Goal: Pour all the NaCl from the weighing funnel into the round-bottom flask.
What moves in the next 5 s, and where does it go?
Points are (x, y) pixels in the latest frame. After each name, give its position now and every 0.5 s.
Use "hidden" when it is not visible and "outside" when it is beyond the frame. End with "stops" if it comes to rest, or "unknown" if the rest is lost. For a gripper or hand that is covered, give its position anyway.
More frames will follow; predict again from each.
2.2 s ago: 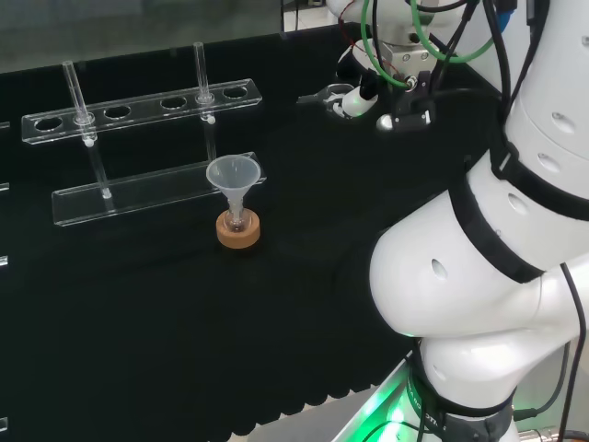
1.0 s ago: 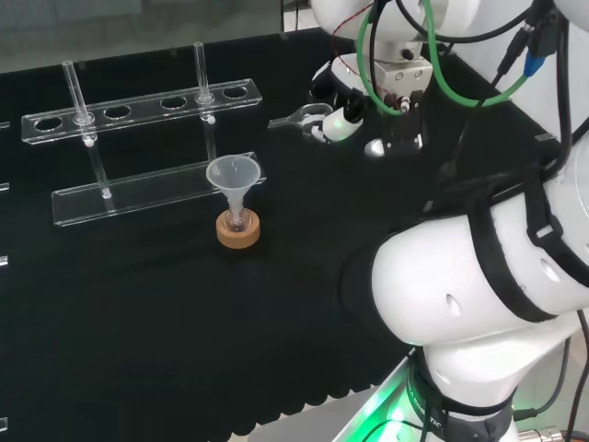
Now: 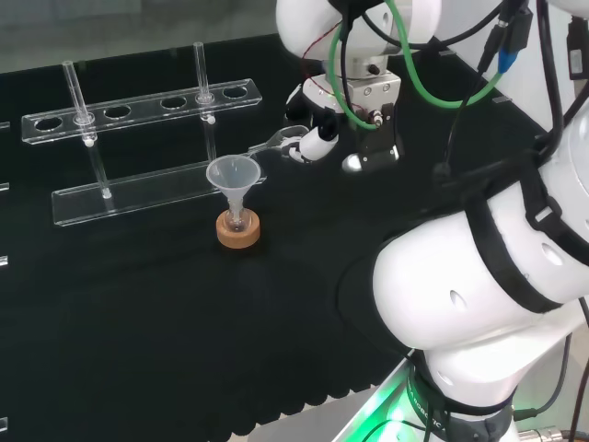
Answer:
clear glass weighing funnel: (282, 141) (279, 143) (277, 145) (274, 146) (272, 146) (270, 145) (268, 144) (266, 144) (264, 141) stops
robot's hand: (294, 157) (289, 163) (288, 161) (290, 160) (287, 159) (285, 158) (283, 155) (282, 153) (283, 149) stops

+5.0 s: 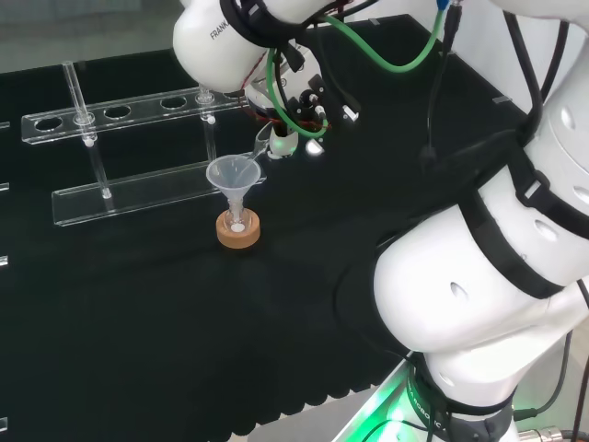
clear glass weighing funnel: (260, 143) (259, 144) (257, 143) (255, 144) (256, 144) (254, 145) (252, 145) (251, 144) (256, 140) (262, 133) (268, 127)

